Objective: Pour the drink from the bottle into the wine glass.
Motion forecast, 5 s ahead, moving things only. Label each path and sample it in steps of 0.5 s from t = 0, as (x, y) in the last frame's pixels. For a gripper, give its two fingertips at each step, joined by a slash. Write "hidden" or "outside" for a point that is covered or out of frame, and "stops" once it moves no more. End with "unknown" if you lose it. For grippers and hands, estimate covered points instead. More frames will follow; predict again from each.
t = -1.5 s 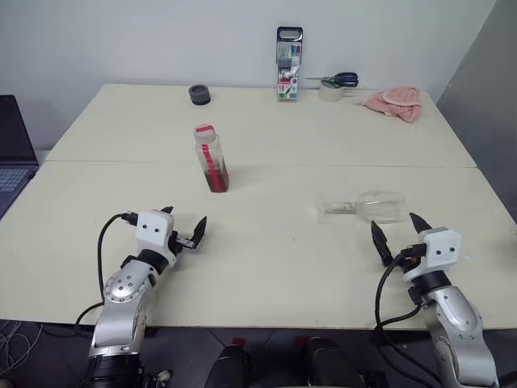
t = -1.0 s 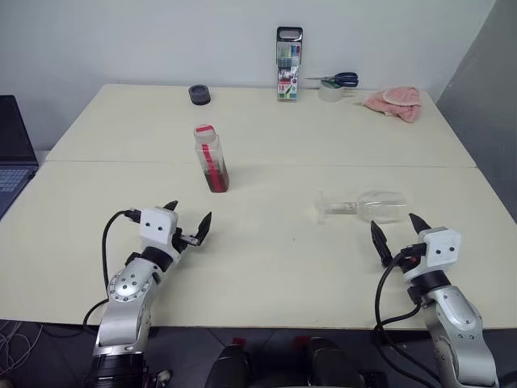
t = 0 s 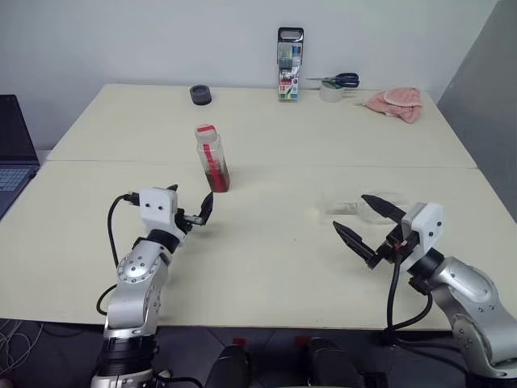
clear plastic bottle with red tape: (212, 161) (212, 161) (212, 161) (219, 163) (234, 169) (249, 175) (289, 201) (301, 205) (300, 205) (300, 200) (300, 196)
white bottle cap with red tape: (204, 133) (204, 133) (204, 133) (211, 135) (228, 141) (245, 147) (295, 174) (307, 178) (306, 179) (305, 175) (304, 170)
left gripper: (177, 184)/(212, 192) (184, 171)/(219, 177) (191, 159)/(225, 162) (205, 152)/(236, 155) (221, 153)/(250, 158) (238, 155)/(264, 161) (292, 179)/(309, 197) (305, 183)/(318, 205) (305, 184)/(317, 205) (304, 179)/(318, 201) (304, 174)/(318, 196)
right gripper: (333, 221)/(361, 196) (325, 222)/(349, 192) (317, 223)/(336, 188) (314, 220)/(332, 184) (314, 213)/(333, 178) (314, 206)/(335, 171) (305, 188)/(332, 156) (288, 179)/(321, 157) (291, 176)/(308, 164) (291, 186)/(311, 161) (291, 192)/(316, 158)

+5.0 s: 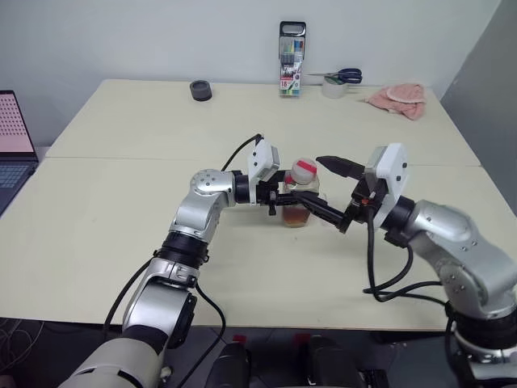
left gripper: (304, 174)/(318, 196) (306, 178)/(320, 200) (308, 182)/(322, 204) (302, 176)/(318, 197) (301, 169)/(317, 189) (301, 169)/(317, 189) (299, 179)/(309, 200) (301, 177)/(312, 200) (302, 177)/(313, 200) (302, 176)/(313, 199) (296, 174)/(310, 195)
right gripper: (291, 192)/(316, 158) (292, 190)/(310, 161) (294, 188)/(304, 165) (294, 196)/(311, 169) (290, 181)/(320, 160) (288, 163)/(314, 151) (285, 179)/(299, 162) (295, 190)/(311, 161) (284, 174)/(309, 149) (289, 174)/(315, 151) (301, 174)/(326, 151)

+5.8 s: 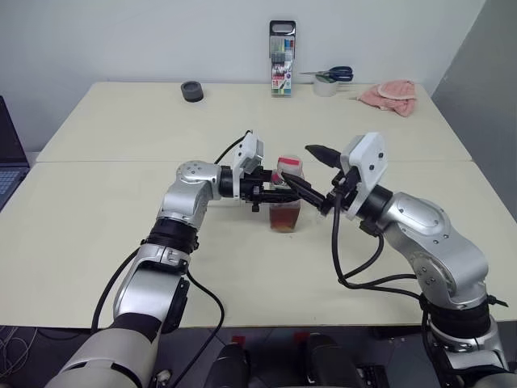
clear plastic bottle with red tape: (286, 197) (285, 198) (284, 198) (285, 198) (285, 197) (286, 197) (285, 199) (284, 201) (278, 196) (267, 181) (209, 163)
white bottle cap with red tape: (290, 166) (289, 168) (288, 169) (289, 169) (290, 169) (291, 168) (292, 168) (294, 168) (305, 198) (332, 265) hidden
left gripper: (291, 175)/(302, 196) (290, 176)/(302, 197) (290, 177)/(302, 198) (290, 178)/(302, 199) (291, 177)/(303, 198) (292, 176)/(304, 197) (292, 178)/(304, 199) (292, 179)/(304, 200) (284, 175)/(299, 195) (267, 161)/(286, 176) (200, 145)/(225, 151)
right gripper: (281, 172)/(305, 146) (277, 169)/(301, 143) (277, 172)/(301, 147) (278, 174)/(300, 149) (278, 174)/(300, 151) (281, 175)/(302, 154) (282, 175)/(301, 157) (283, 175)/(301, 161) (284, 180)/(302, 163) (284, 185)/(304, 160) (262, 193)/(282, 165)

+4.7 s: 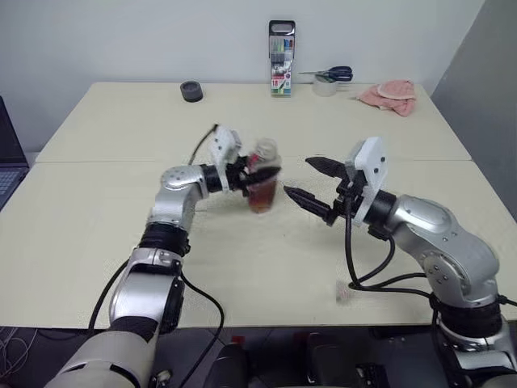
clear plastic bottle with red tape: (263, 175) (174, 154) (148, 161) (141, 165) (141, 165) (141, 165) (141, 165) (141, 165) (141, 165) (140, 166) (135, 169)
clear wine glass: (363, 207) (363, 207) (363, 207) (363, 207) (363, 207) (363, 207) (363, 207) (360, 202) (358, 196) (345, 184) (302, 174)
left gripper: (259, 156)/(281, 168) (160, 137)/(187, 140) (131, 143)/(158, 143) (121, 150)/(164, 150) (124, 176)/(165, 178) (123, 205)/(162, 208) (225, 196)/(248, 221) (235, 203)/(252, 232) (245, 209)/(257, 242) (250, 211)/(259, 245) (230, 210)/(248, 236)
right gripper: (284, 187)/(305, 159) (247, 197)/(266, 169) (225, 200)/(242, 171) (225, 204)/(241, 173) (247, 219)/(262, 189) (272, 241)/(288, 212) (300, 234)/(323, 231) (312, 217)/(329, 216) (325, 199)/(336, 201) (324, 189)/(332, 191) (291, 194)/(298, 192)

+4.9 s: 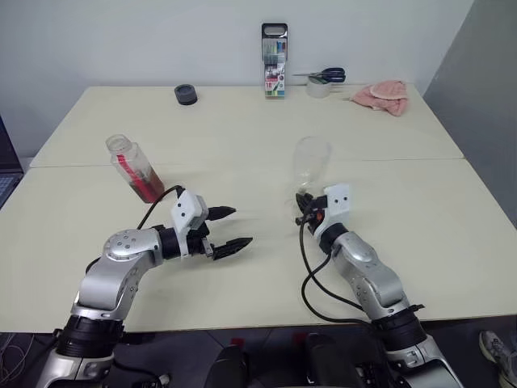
clear plastic bottle with red tape: (135, 169) (135, 169) (135, 169) (135, 169) (135, 169) (139, 167) (143, 166) (146, 165) (146, 165) (147, 164) (172, 150)
clear wine glass: (309, 174) (275, 177) (251, 174) (253, 173) (254, 172) (257, 172) (259, 172) stops
left gripper: (237, 210)/(253, 238) (204, 209)/(229, 230) (182, 190)/(211, 211) (185, 172)/(215, 196) (185, 155)/(217, 181) (162, 167)/(197, 185) (139, 179)/(178, 188) (120, 186)/(162, 188) (123, 174)/(164, 176) (128, 169)/(160, 169) (157, 154)/(180, 154)
right gripper: (296, 194)/(304, 192) (270, 192)/(277, 190) (250, 190)/(255, 186) (245, 199)/(258, 185) (244, 209)/(265, 188) (248, 225)/(265, 196) (251, 240)/(265, 204) (254, 251)/(264, 209) (253, 250)/(263, 208) (254, 245)/(264, 203) (261, 225)/(277, 184)

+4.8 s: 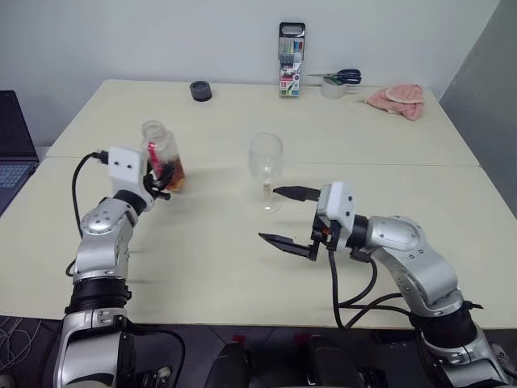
clear plastic bottle with red tape: (163, 157) (186, 140) (210, 124) (223, 111) (223, 102) (224, 95) (225, 91) (226, 89) (225, 89) (226, 91) (225, 99)
left gripper: (145, 160)/(172, 162) (173, 144)/(192, 140) (201, 129)/(212, 118) (218, 115)/(224, 100) (218, 105)/(224, 89) (218, 98)/(224, 82) (218, 95)/(225, 78) (219, 92)/(226, 76) (219, 92)/(225, 76) (219, 94)/(225, 78) (217, 100)/(223, 84)
right gripper: (258, 234)/(272, 190) (265, 212)/(285, 175) (272, 190)/(298, 160) (276, 179)/(304, 153) (275, 184)/(303, 157) (274, 189)/(301, 162) (274, 195)/(300, 167) (273, 196)/(299, 167) (272, 196)/(298, 167) (269, 195)/(295, 166) (262, 192)/(288, 160)

